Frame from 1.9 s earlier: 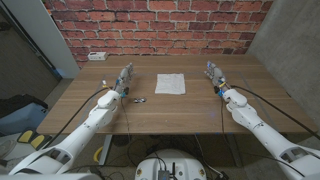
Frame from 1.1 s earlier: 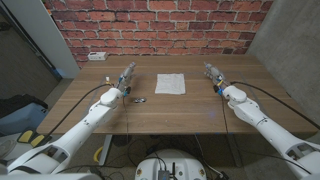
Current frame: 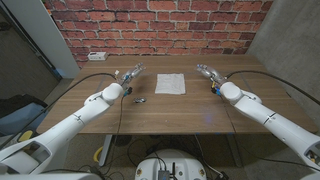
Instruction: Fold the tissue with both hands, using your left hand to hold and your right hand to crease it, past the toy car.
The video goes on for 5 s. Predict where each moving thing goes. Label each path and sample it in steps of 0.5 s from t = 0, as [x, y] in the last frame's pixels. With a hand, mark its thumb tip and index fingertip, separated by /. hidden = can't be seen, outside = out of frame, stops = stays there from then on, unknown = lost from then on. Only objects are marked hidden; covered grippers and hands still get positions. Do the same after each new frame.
left robot hand: [142, 73]/[146, 68] [145, 74]/[145, 68] [148, 76]/[145, 68] [149, 79]/[146, 71] [149, 82]/[148, 74] [149, 84]/[149, 76] [151, 86]/[151, 78] [153, 88]/[154, 80] [154, 90]/[156, 82] [155, 92]/[157, 85] [156, 93]/[159, 87]
right robot hand: [201, 73]/[196, 69] [195, 74]/[194, 69] [190, 75]/[192, 69] [187, 78]/[190, 71] [186, 81]/[188, 75] [185, 84]/[186, 78] [184, 86]/[185, 80] [184, 89]/[184, 82] [183, 91]/[183, 84] [182, 92]/[181, 86] [181, 92]/[179, 87]

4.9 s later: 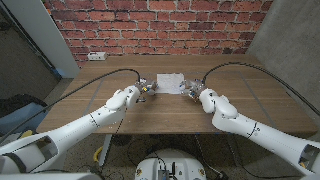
robot's right hand: [179, 90] [179, 90] [179, 90] [179, 90] [180, 90] [179, 92] [186, 94] [186, 94] [182, 92] [178, 92] [180, 88]

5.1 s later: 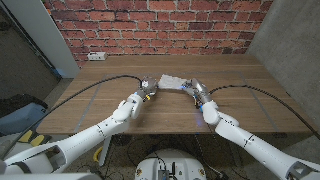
left robot hand: [157, 91]/[158, 87] [158, 89]/[158, 85] [160, 88]/[161, 85] [162, 87]/[163, 84] [160, 86]/[161, 83] [157, 84]/[158, 81] [156, 83]/[158, 80] [155, 82]/[157, 80] stops
right robot hand: [183, 89]/[182, 86] [186, 89]/[186, 86] [190, 88]/[189, 85] [193, 87]/[191, 84] [191, 84]/[190, 81] [188, 82]/[187, 79] [186, 82]/[185, 78] [183, 80]/[182, 78] [182, 80]/[180, 77] stops

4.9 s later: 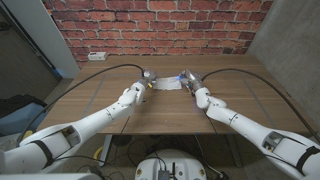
left robot hand: [155, 82]/[156, 78] [156, 82]/[157, 76] [156, 83]/[159, 74] [157, 83]/[159, 76] [158, 84]/[159, 77] [158, 86]/[159, 79] [158, 87]/[159, 81] [158, 87]/[158, 83] [157, 87]/[158, 83] [157, 87]/[158, 83] [159, 86]/[161, 82]
right robot hand: [179, 80]/[178, 76] [178, 79]/[178, 73] [178, 79]/[178, 72] [178, 78]/[177, 72] [178, 77]/[176, 72] [176, 78]/[174, 74] [173, 79]/[171, 77] [173, 79]/[171, 77] [174, 82]/[172, 80] [174, 84]/[173, 82] [174, 86]/[173, 85]

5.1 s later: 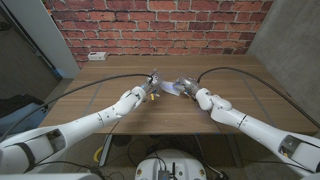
white tissue: [169, 87] [170, 89] [166, 89] [162, 88] [163, 87] [166, 90] [168, 92] [165, 89] [166, 87] [169, 86] [171, 85]
left robot hand: [159, 86]/[162, 82] [162, 85]/[166, 82] [162, 87]/[166, 84] [160, 86]/[164, 84] [161, 85]/[165, 83] [163, 88]/[167, 85] [165, 91]/[169, 88] [162, 87]/[166, 84] [162, 85]/[165, 82] stops
right robot hand: [174, 87]/[173, 85] [174, 88]/[174, 86] [174, 84]/[174, 80] [176, 84]/[175, 80] [175, 86]/[174, 82] [178, 82]/[176, 75] [185, 79]/[184, 71] [191, 75]/[190, 68] [189, 76]/[188, 70] [185, 79]/[184, 73] [181, 82]/[181, 76]

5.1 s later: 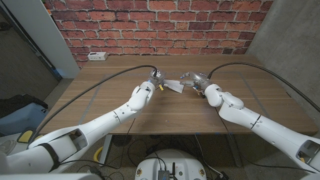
white tissue: [171, 85] [173, 85] [175, 85] [176, 84] [178, 84] [181, 84] [183, 85] [183, 84] [182, 83] [178, 82] [175, 81]
left robot hand: [165, 84]/[164, 80] [167, 84]/[167, 80] [168, 83]/[169, 79] [170, 81]/[171, 78] [173, 80]/[176, 77] [177, 82]/[181, 79] [181, 84]/[185, 80] [181, 84]/[189, 78] [180, 81]/[191, 73] [177, 78]/[184, 70] [173, 74]/[177, 66]
right robot hand: [180, 83]/[181, 78] [179, 87]/[181, 83] [180, 89]/[181, 86] [180, 90]/[181, 88] [181, 91]/[181, 89] [181, 91]/[181, 89] [182, 91]/[182, 89] [182, 91]/[183, 88] [182, 91]/[184, 85] [182, 89]/[183, 81] [182, 87]/[182, 78]

